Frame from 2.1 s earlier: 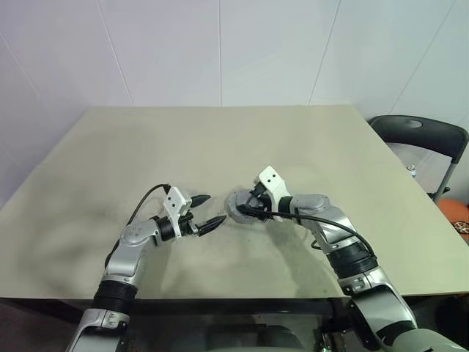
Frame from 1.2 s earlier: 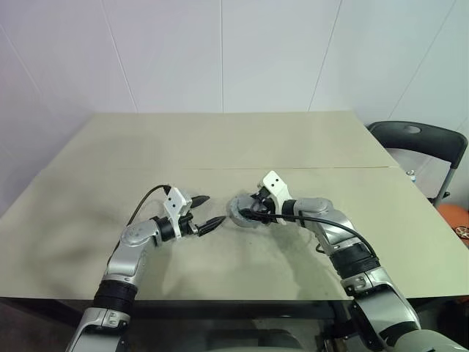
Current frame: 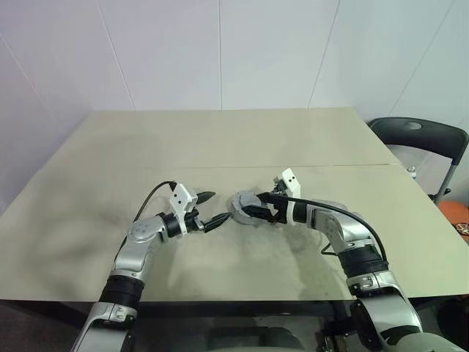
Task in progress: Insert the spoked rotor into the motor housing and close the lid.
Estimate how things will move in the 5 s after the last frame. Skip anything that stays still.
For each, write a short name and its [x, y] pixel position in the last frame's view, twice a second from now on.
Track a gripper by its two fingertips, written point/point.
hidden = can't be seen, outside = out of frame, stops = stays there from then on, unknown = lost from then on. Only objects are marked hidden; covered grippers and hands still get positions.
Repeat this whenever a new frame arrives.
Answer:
left gripper: [216, 193]/[232, 213] [218, 193]/[234, 213] [220, 193]/[235, 213] [220, 193]/[235, 213] [219, 193]/[234, 213] [217, 193]/[233, 213] [230, 193]/[239, 205] [243, 194]/[246, 198] [246, 198]/[248, 200] [245, 202]/[247, 204] [244, 207]/[247, 207]
right gripper: [256, 195]/[242, 209] [255, 197]/[241, 211] [252, 195]/[237, 211] [248, 194]/[233, 213] [246, 194]/[232, 212] [247, 194]/[235, 211] [248, 195]/[236, 211] [248, 195]/[237, 211] [253, 199]/[243, 212] [260, 205]/[253, 212] [267, 211]/[263, 213]

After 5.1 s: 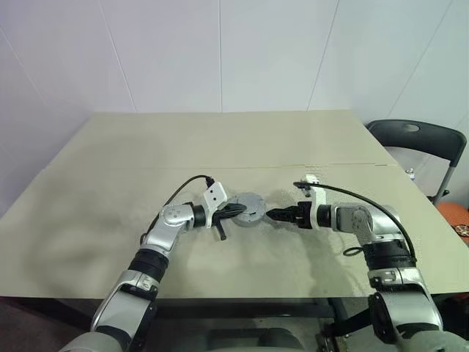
gray round motor housing with lid: [248, 210] [236, 208] [225, 206] [221, 206] [221, 203] [225, 191] [227, 175] [223, 173] [226, 173] [229, 171] [229, 171]
left gripper: [244, 208]/[247, 208] [238, 206]/[241, 207] [233, 201]/[236, 200] [218, 187]/[221, 187] [205, 182]/[208, 181] [197, 182]/[199, 181] [199, 177]/[200, 173] [214, 179]/[215, 171] [217, 174]/[219, 165] stops
right gripper: [269, 212]/[265, 213] [241, 206]/[237, 200] [235, 202]/[232, 196] [234, 202]/[231, 196] [235, 199]/[232, 193] [240, 188]/[237, 181] [244, 176]/[242, 169] stops

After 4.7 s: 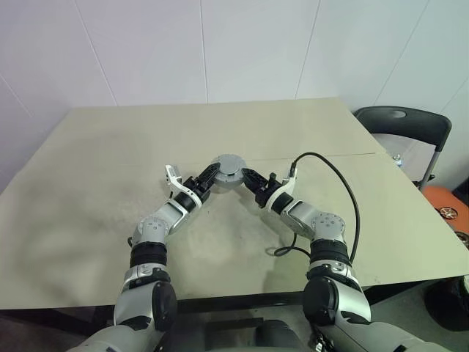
gray round motor housing with lid: [229, 171] [229, 171] [237, 175] [237, 173] [238, 173] [242, 174] [245, 174] [244, 171] [234, 176] stops
left gripper: [219, 172]/[220, 163] [219, 172]/[221, 163] [225, 173]/[227, 165] [224, 172]/[226, 164] [225, 172]/[226, 164] [227, 174]/[229, 167] [230, 176]/[232, 169] [235, 180]/[237, 168] [237, 175]/[241, 161] [228, 172]/[231, 158] [226, 172]/[229, 158]
right gripper: [243, 176]/[241, 169] [244, 176]/[242, 169] [238, 180]/[235, 169] [237, 179]/[234, 168] [238, 179]/[234, 168] [238, 180]/[235, 169] [239, 180]/[236, 169] [239, 177]/[236, 165] [229, 183]/[226, 170] stops

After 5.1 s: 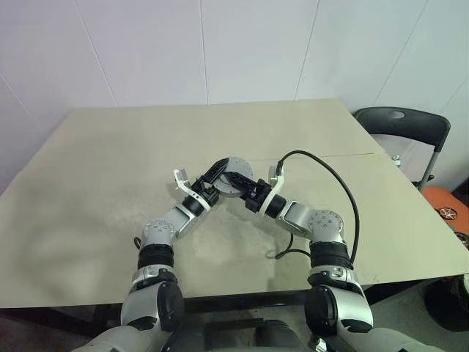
gray round motor housing with lid: [233, 177] [233, 180] [225, 175] [180, 179] [136, 183] [128, 188] [123, 191] [119, 193] [123, 193] stops
left gripper: [226, 172]/[229, 158] [227, 174]/[229, 161] [218, 169]/[218, 157] [174, 175]/[172, 162] [130, 180]/[125, 167] [140, 178]/[143, 171] [158, 172]/[171, 172] [177, 166]/[199, 173] [192, 177]/[214, 191] [192, 181]/[214, 197] [192, 184]/[212, 202]
right gripper: [226, 185]/[223, 172] [228, 186]/[225, 173] [224, 184]/[222, 169] [223, 182]/[221, 166] [221, 180]/[220, 164] [223, 177]/[221, 165] [226, 175]/[224, 168] [229, 172]/[226, 170] [256, 167]/[236, 177] [264, 173]/[245, 188] [260, 184]/[244, 203]

